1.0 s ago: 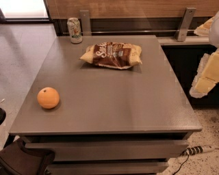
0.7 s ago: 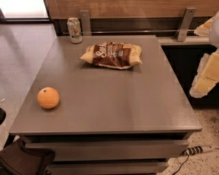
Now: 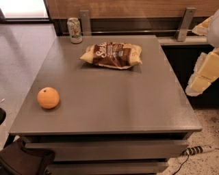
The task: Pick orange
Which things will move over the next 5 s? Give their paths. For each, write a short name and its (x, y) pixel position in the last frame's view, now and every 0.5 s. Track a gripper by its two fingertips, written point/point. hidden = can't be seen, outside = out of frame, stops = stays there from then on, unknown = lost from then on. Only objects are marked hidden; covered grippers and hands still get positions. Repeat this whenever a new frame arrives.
robot gripper: (188, 93)/(193, 31) (163, 96)/(172, 37) (138, 99)/(151, 42) (129, 97)/(143, 40) (120, 95)/(135, 38) (109, 97)/(125, 40) (95, 105)/(110, 48) (81, 109)/(96, 54) (68, 115)/(82, 62) (60, 118)/(73, 65) (53, 121)/(66, 69)

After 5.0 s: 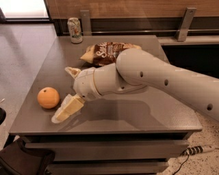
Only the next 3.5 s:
orange: (48, 98) (48, 98) (48, 98) (47, 100) (45, 102) (44, 103) (42, 98) (40, 94)
robot gripper: (53, 121)/(66, 69) (46, 122)/(58, 74) (41, 122)/(50, 79) (40, 111)/(45, 87) (39, 111)/(43, 90) (38, 112)/(42, 91) (36, 108)/(40, 86) (35, 104)/(38, 82)

